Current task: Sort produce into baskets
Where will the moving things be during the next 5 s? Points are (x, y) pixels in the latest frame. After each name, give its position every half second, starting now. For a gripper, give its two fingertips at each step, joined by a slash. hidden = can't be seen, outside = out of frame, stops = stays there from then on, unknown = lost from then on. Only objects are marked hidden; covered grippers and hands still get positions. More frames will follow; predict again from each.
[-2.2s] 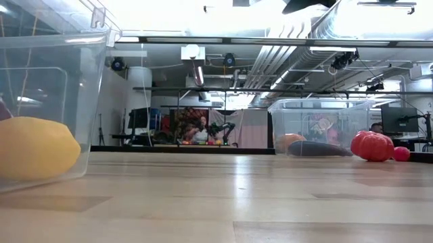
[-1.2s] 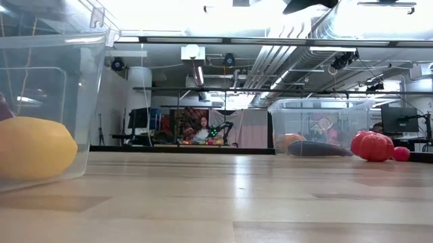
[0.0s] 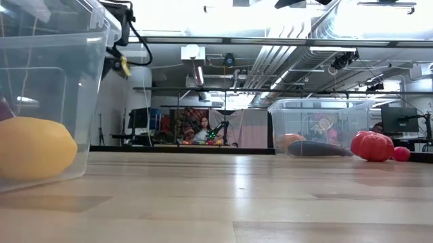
clear plastic bin: (37, 105) (33, 104) (30, 103) (27, 103) stops
yellow lemon: (30, 148) (26, 148) (22, 148) (18, 148) stops
green cucumber: hidden hidden hidden hidden hidden hidden hidden (147, 147) (157, 148) (156, 148) (149, 148)
robot's left gripper: (43, 108)/(45, 105) outside outside outside outside outside (117, 126)/(117, 126) (170, 70)/(170, 70) (169, 82)/(174, 77) (155, 126)/(164, 116) (160, 123)/(148, 120)

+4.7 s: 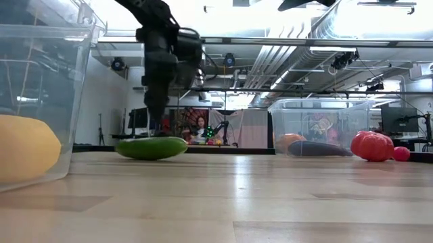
green cucumber: (152, 148) (147, 148) (144, 148) (144, 148) (149, 128) (143, 68) hidden hidden hidden hidden (241, 30)
robot's left gripper: (157, 125)/(161, 113) (169, 124)/(159, 125) (165, 127)/(171, 125) (154, 149)/(169, 152) (158, 149)/(166, 150) (150, 33)/(153, 22) outside outside outside outside (206, 14)/(210, 0)

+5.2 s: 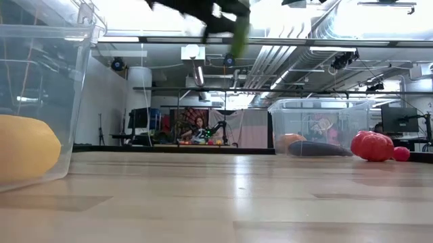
green cucumber: (241, 30) (282, 55) (295, 84) (307, 134) (312, 141) stops
robot's left gripper: (244, 27)/(249, 16) (282, 50)/(287, 43) (290, 73)/(297, 65) (287, 67)/(296, 55) (278, 44)/(280, 21) (261, 10)/outside outside outside outside outside outside
robot's right gripper: outside/(282, 2) outside outside outside outside/(307, 8) outside/(358, 31) outside outside outside outside outside

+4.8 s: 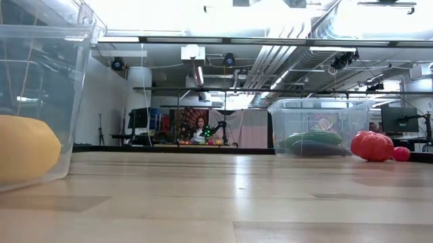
red bell pepper: hidden hidden hidden hidden (291, 31) (187, 0) hidden hidden (20, 70) stops
robot's right gripper: outside outside outside outside (292, 27)/(285, 39) outside outside outside outside (304, 61)/(275, 90) outside

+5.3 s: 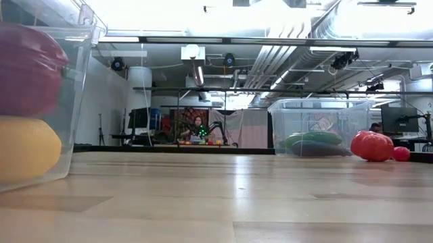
green cucumber: hidden hidden hidden hidden hidden hidden (350, 53) (310, 63) (308, 67) (300, 113) (297, 131)
robot's right gripper: outside outside outside outside outside outside (325, 57)/(319, 58) (292, 55)/(303, 54) (294, 61)/(308, 63) (291, 56)/(308, 59) (316, 6)/(322, 41)

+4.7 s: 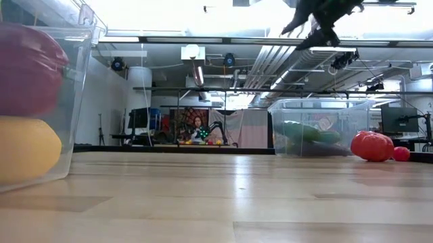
white garlic bulb: hidden hidden hidden hidden hidden hidden hidden (336, 32) (310, 55) (318, 83) (325, 112)
robot's right gripper: (282, 34)/(294, 49) outside/(344, 16) outside outside outside outside outside (335, 41)/(327, 40) (288, 56)/(298, 47) (319, 80)/(335, 77) (314, 89)/(334, 87)

